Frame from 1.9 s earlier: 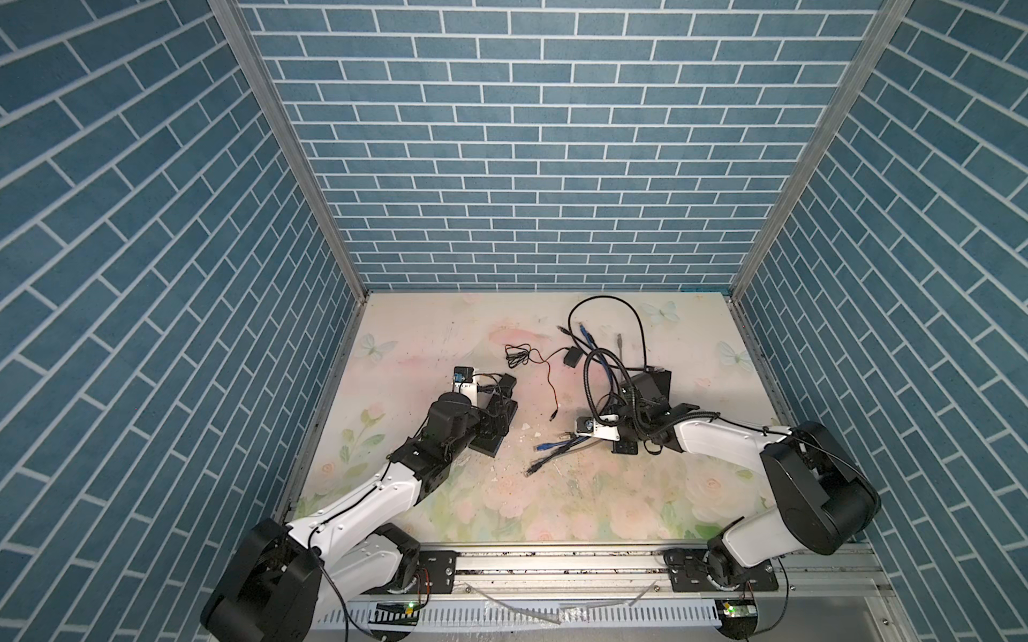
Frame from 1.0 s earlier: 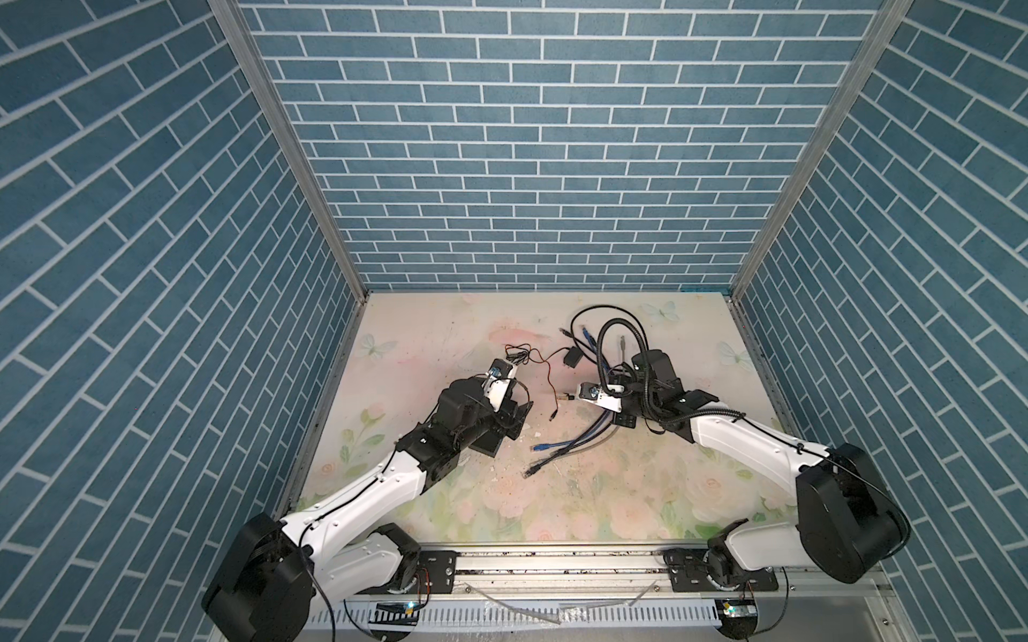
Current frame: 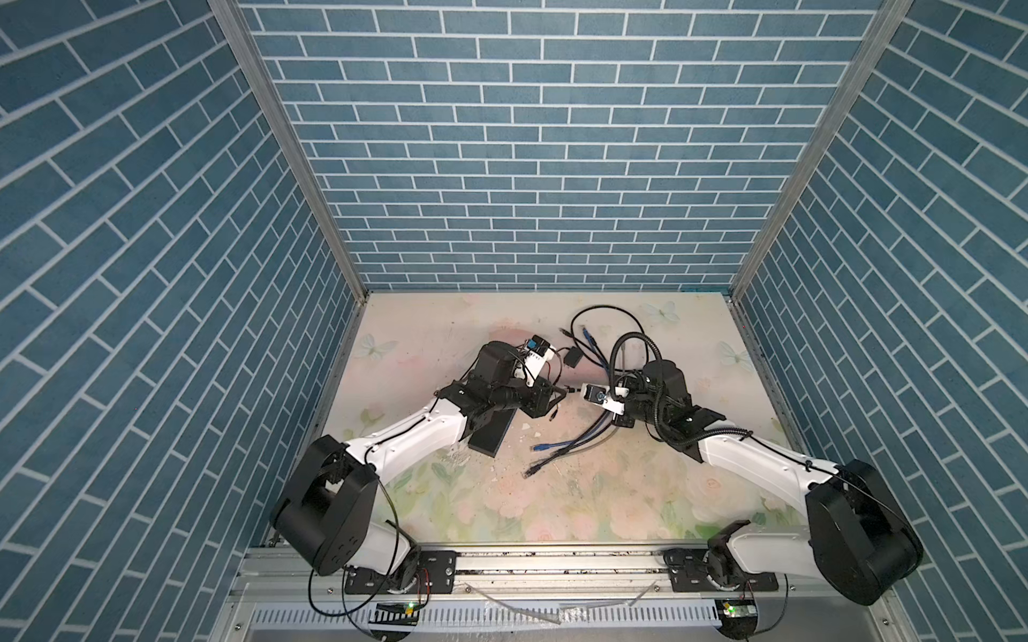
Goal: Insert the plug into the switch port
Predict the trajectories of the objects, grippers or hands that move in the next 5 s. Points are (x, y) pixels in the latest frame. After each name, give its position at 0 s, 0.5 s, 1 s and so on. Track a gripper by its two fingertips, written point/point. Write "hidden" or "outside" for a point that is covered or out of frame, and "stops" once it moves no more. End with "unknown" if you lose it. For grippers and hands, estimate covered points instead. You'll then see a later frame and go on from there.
robot's left gripper: (551, 384)/(565, 394) (561, 388)/(566, 391) (564, 392)/(568, 395) (550, 409)/(552, 414) (553, 419)/(554, 425) (558, 418)/(559, 424) (559, 416)/(560, 422) (561, 416)/(562, 422) (560, 414)/(561, 420) (529, 404)/(537, 411) (468, 411)/(504, 414)
robot's right gripper: (592, 392)/(593, 391) (592, 392)/(592, 391) (593, 394)/(593, 392) (582, 405)/(583, 385) (574, 416)/(572, 398) (569, 419)/(567, 403) (568, 423)/(567, 408) (566, 420)/(565, 409) (565, 417)/(564, 413) (559, 413)/(559, 409) (552, 422)/(554, 418)

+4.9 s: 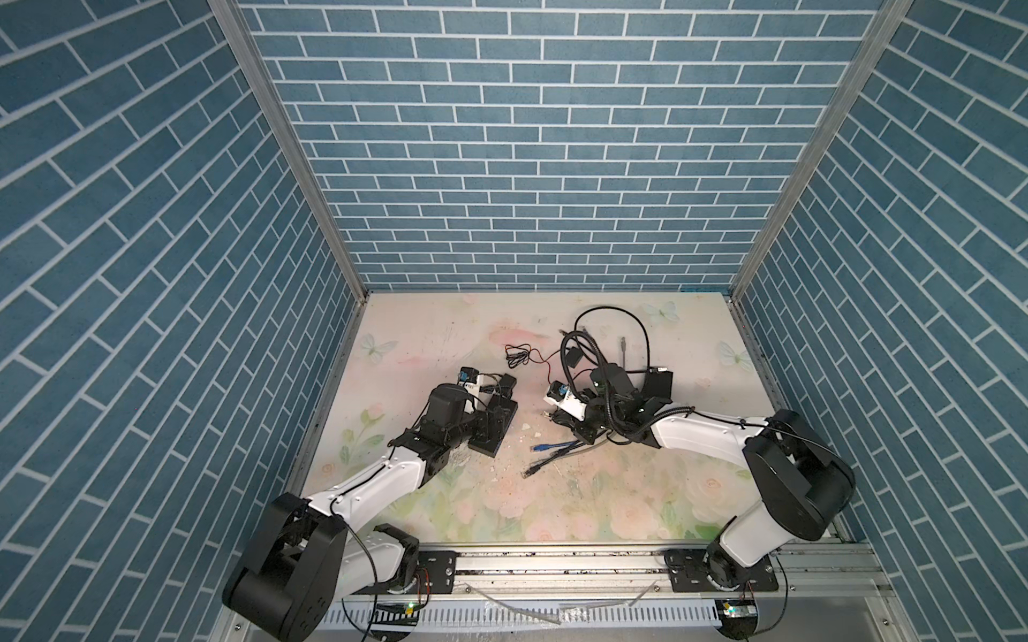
robot's right gripper: (555, 420)/(556, 416) (536, 416)/(537, 413) (529, 427)/(530, 423) (524, 422)/(525, 419) (522, 418)/(523, 415) (517, 418)/(519, 415) (517, 416)/(519, 413) (516, 413)/(517, 410) (512, 410)/(513, 407) (510, 420)/(511, 417) (498, 423)/(502, 414)

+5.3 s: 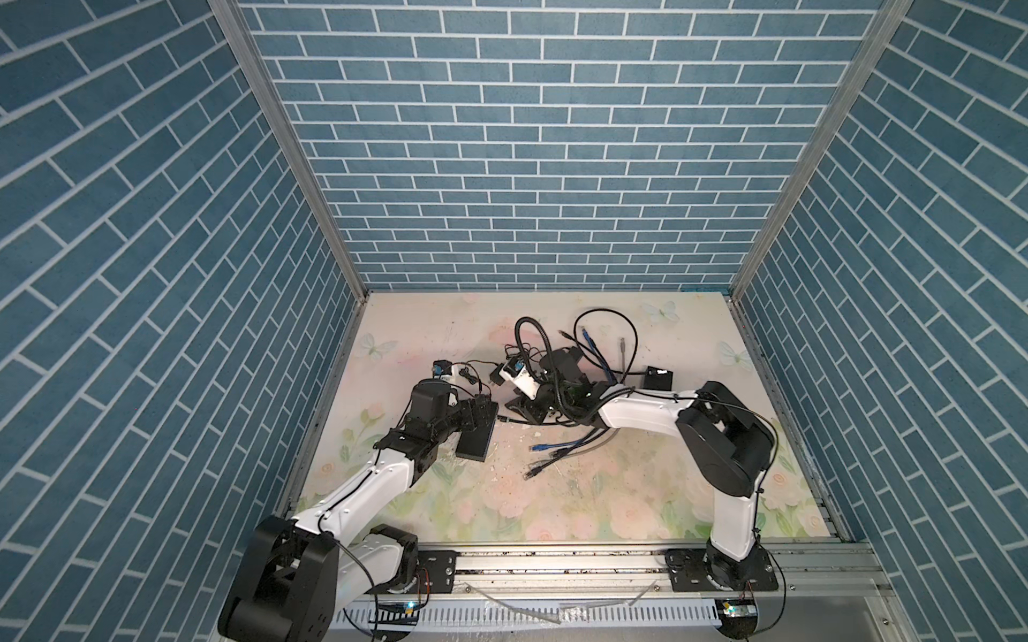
short black ethernet cable: (585, 409) (585, 409) (585, 409) (585, 409) (585, 409) (585, 409) (585, 405) (587, 390) (590, 381) stops
robot's left gripper: (452, 402)/(489, 399) (479, 402)/(515, 413) (525, 440)/(550, 463) (520, 449)/(542, 470) (523, 458)/(540, 478) (532, 466)/(537, 472) (537, 457)/(542, 463) (535, 432)/(539, 437) (547, 406)/(551, 410) stops
robot's right gripper: (507, 405)/(515, 392) (569, 374)/(581, 365) (604, 375)/(618, 367) (608, 384)/(623, 376) (609, 385)/(623, 377) (609, 385)/(623, 377) (601, 387)/(612, 378) (581, 392)/(587, 377) (572, 407)/(573, 389) (566, 409)/(565, 393) (564, 409)/(564, 403)

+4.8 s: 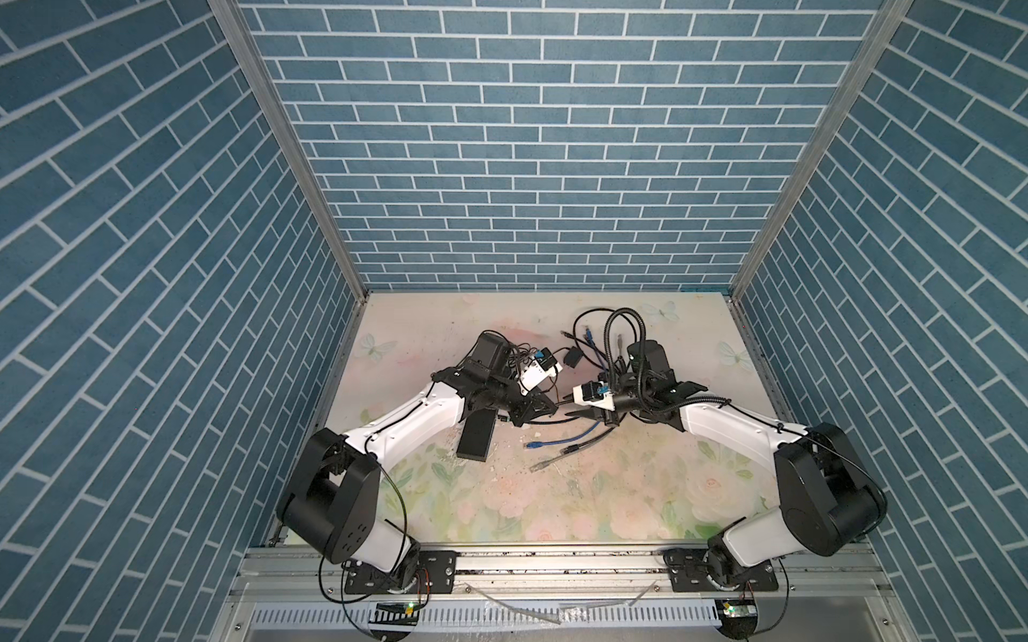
robot's left gripper: (552, 405)/(555, 409) (547, 397)/(556, 411) (521, 382)/(544, 415) (530, 392)/(545, 424) (543, 404)/(547, 416) (543, 404)/(546, 413) (540, 398)/(546, 411) (542, 401)/(548, 419) stops

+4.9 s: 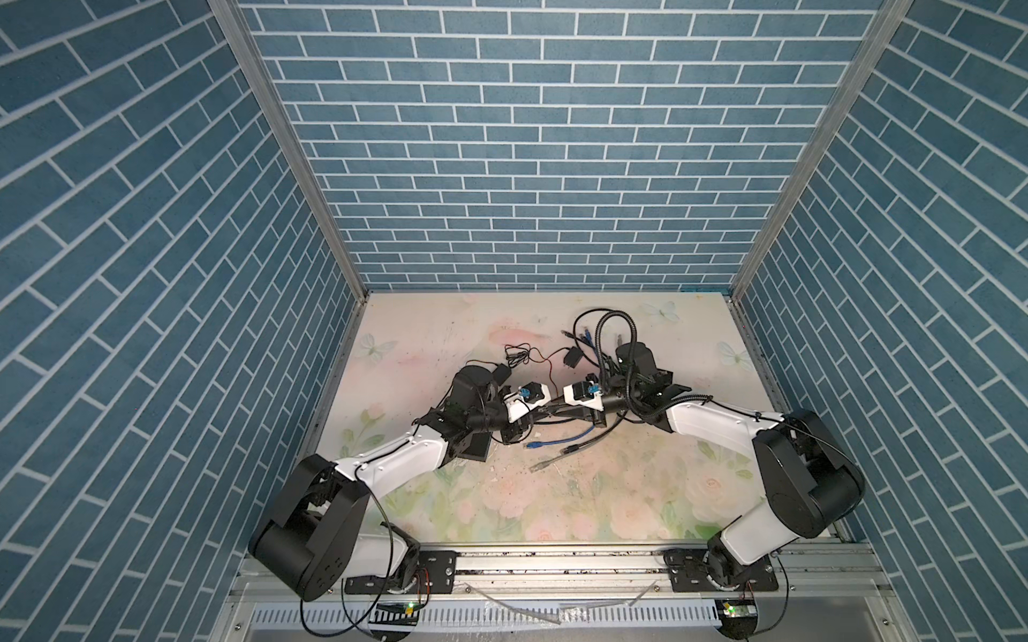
robot's left gripper: (546, 409)/(547, 414) (543, 407)/(546, 416) (511, 394)/(540, 416) (461, 429)/(499, 428) (453, 428)/(489, 420) (469, 412)/(498, 405) stops
robot's right gripper: (554, 413)/(553, 402) (552, 410)/(551, 406) (549, 403)/(549, 399) (533, 420)/(534, 416) (519, 433)/(519, 430) (509, 429)/(510, 425) (503, 423)/(504, 420) (513, 432)/(514, 429) (507, 430)/(508, 427) stops

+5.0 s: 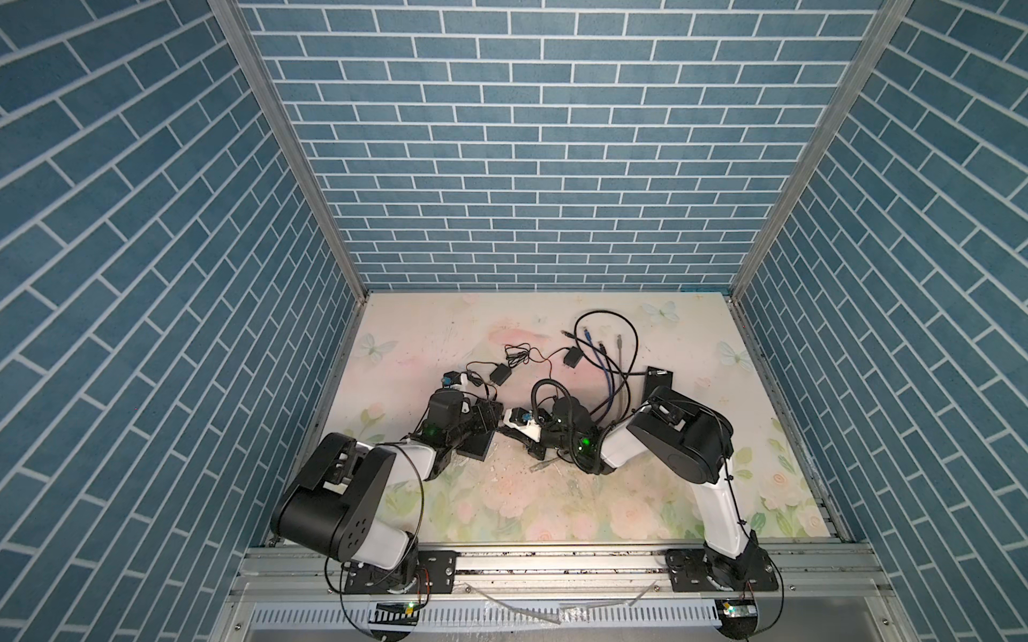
robot's left gripper: (474, 412)/(499, 406) (472, 412)/(496, 407) (474, 407)/(498, 402) (471, 407)/(497, 402) (467, 411)/(501, 406) (460, 407)/(496, 401) (455, 398)/(492, 394) (465, 408)/(502, 411) (491, 410)/(529, 424) (491, 398)/(529, 410) (485, 392)/(524, 404)
robot's right gripper: (503, 433)/(504, 429) (501, 431)/(502, 428) (499, 427)/(500, 423) (497, 424)/(499, 421) (496, 433)/(497, 430) (496, 434)/(499, 425) (501, 417)/(506, 405) (546, 412)/(551, 400) (595, 433)/(597, 421) (604, 449)/(603, 439) (601, 444)/(600, 434)

